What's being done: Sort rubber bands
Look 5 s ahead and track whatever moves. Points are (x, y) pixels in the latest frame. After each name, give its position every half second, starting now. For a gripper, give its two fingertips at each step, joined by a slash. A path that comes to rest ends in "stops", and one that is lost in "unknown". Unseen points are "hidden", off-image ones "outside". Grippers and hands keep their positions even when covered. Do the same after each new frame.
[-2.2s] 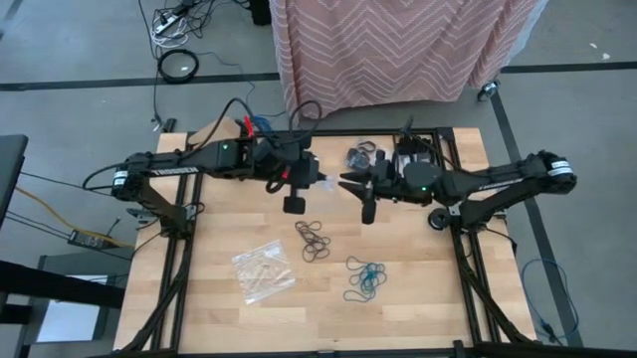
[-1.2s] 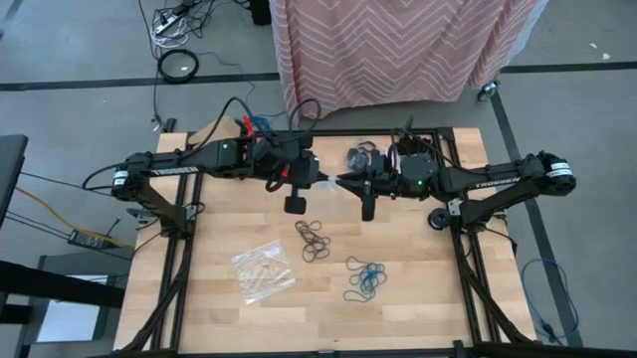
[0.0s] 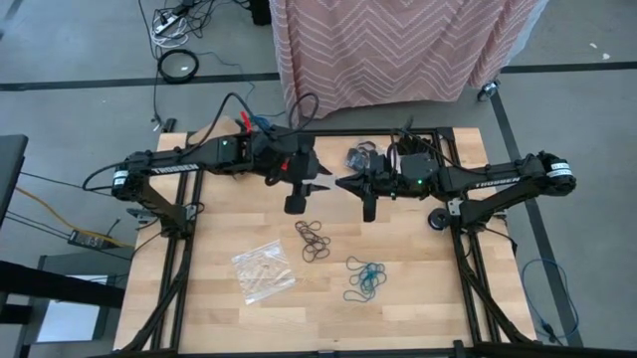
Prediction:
robot's left gripper: (330, 175)/(329, 188) (333, 181)/(332, 192) (328, 184)/(327, 188) (327, 177)/(326, 187) (331, 179)/(330, 189) (331, 186)/(330, 188) (331, 186)/(331, 188) (332, 186)/(331, 187) (334, 185)/(333, 187) (332, 188)/(331, 190) (330, 195)/(329, 197)

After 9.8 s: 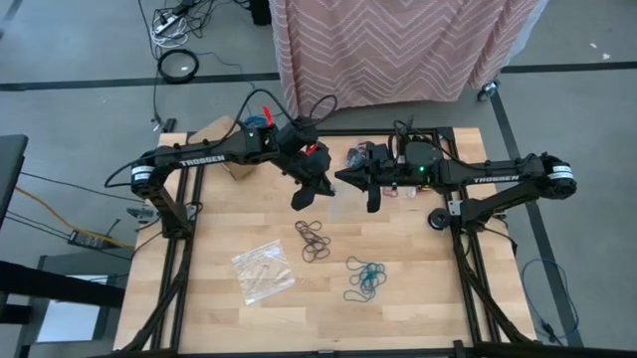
clear plastic zip bag: (337, 198) (335, 204) (320, 206) (319, 206) (318, 206) (318, 207) (317, 207) (318, 208) (318, 207) (321, 209) (322, 211)
robot's left gripper: (334, 192)/(333, 195) (330, 199)/(329, 201) (312, 200)/(311, 203) (308, 200)/(308, 203) (308, 201)/(307, 204) (309, 202)/(308, 205) (312, 201)/(311, 204) (313, 200)/(312, 205) (309, 204)/(309, 206) (311, 206)/(310, 208) (319, 206)/(318, 208)
robot's right gripper: (336, 175)/(336, 175) (336, 188)/(336, 181) (324, 202)/(323, 193) (305, 205)/(304, 198) (313, 204)/(313, 202) (313, 199)/(313, 199) (314, 199)/(314, 199) (314, 200)/(314, 200) (314, 197)/(314, 197) (320, 202)/(320, 200) (321, 204)/(320, 196)

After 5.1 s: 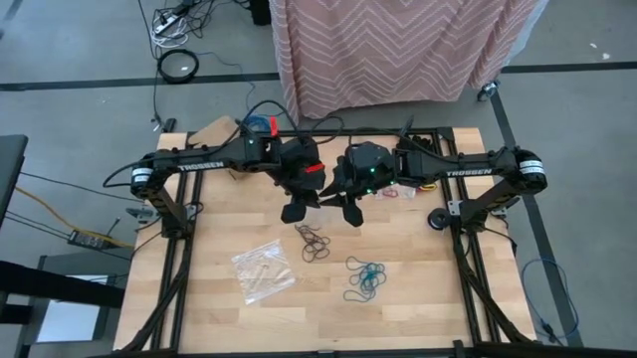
clear plastic zip bag: (322, 211) (322, 211) (323, 207) (331, 212) (329, 242) (327, 241) (323, 240) (322, 241) (317, 251) (324, 249) (330, 234)
robot's left gripper: (319, 205)/(319, 208) (318, 202)/(317, 205) (310, 207)/(310, 209) (331, 207)/(331, 209) (309, 251)/(305, 258) (317, 233)/(315, 242) (307, 209)/(308, 216) (307, 209)/(308, 217) (306, 209)/(308, 217) (306, 211)/(306, 219) (302, 212)/(304, 219)
robot's right gripper: (321, 203)/(320, 197) (321, 207)/(321, 207) (321, 199)/(321, 199) (343, 200)/(343, 200) (345, 235)/(345, 233) (342, 211)/(344, 203) (343, 208)/(345, 202) (331, 218)/(333, 213) (330, 226)/(330, 226) (341, 223)/(341, 223) (337, 205)/(337, 205)

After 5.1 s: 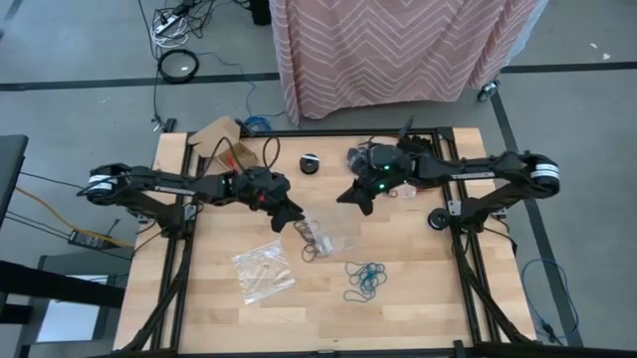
clear plastic zip bag: (331, 230) (332, 185) (323, 162) (341, 196) (357, 235) (358, 251) (353, 252) (341, 256) (333, 254) (344, 231) (358, 210)
robot's left gripper: (303, 212)/(305, 218) (309, 210)/(310, 215) (325, 204)/(322, 206) (341, 195)/(339, 198) (343, 219)/(340, 221) (326, 228)/(324, 231) (309, 213)/(310, 216) (308, 212)/(308, 216) (308, 203)/(309, 206) (299, 212)/(300, 218) (307, 216)/(308, 224)
robot's right gripper: (337, 200)/(337, 200) (338, 169)/(338, 169) (324, 135)/(324, 135) (325, 128)/(325, 128) (355, 152)/(355, 152) (374, 222)/(376, 220) (369, 227)/(373, 218) (368, 235)/(368, 233) (354, 237)/(354, 237) (354, 216)/(354, 216) (351, 194)/(351, 194)

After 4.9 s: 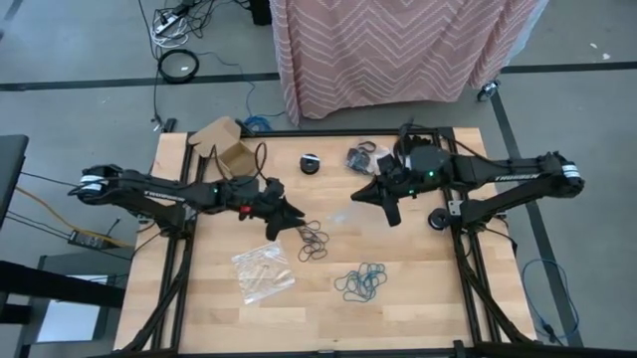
clear plastic zip bag: (358, 212) (356, 204) (356, 204) (356, 203) (356, 203) (357, 203) (349, 207) (326, 207) (310, 203) (306, 207) (309, 211)
robot's left gripper: (304, 216)/(305, 224) (319, 218)/(321, 226) (325, 212)/(325, 220) (324, 208)/(325, 216) (327, 204)/(327, 212) (328, 205)/(328, 209) (329, 219)/(329, 219) (307, 198)/(307, 198) (290, 198)/(290, 198) (297, 200)/(297, 200) (302, 207)/(302, 207)
robot's right gripper: (352, 197)/(352, 197) (351, 184)/(351, 184) (351, 183)/(351, 183) (351, 181)/(351, 181) (351, 181)/(351, 181) (351, 181)/(351, 181) (354, 188)/(354, 187) (343, 198)/(342, 189) (326, 195)/(326, 194) (322, 204)/(322, 204) (322, 203)/(322, 203)

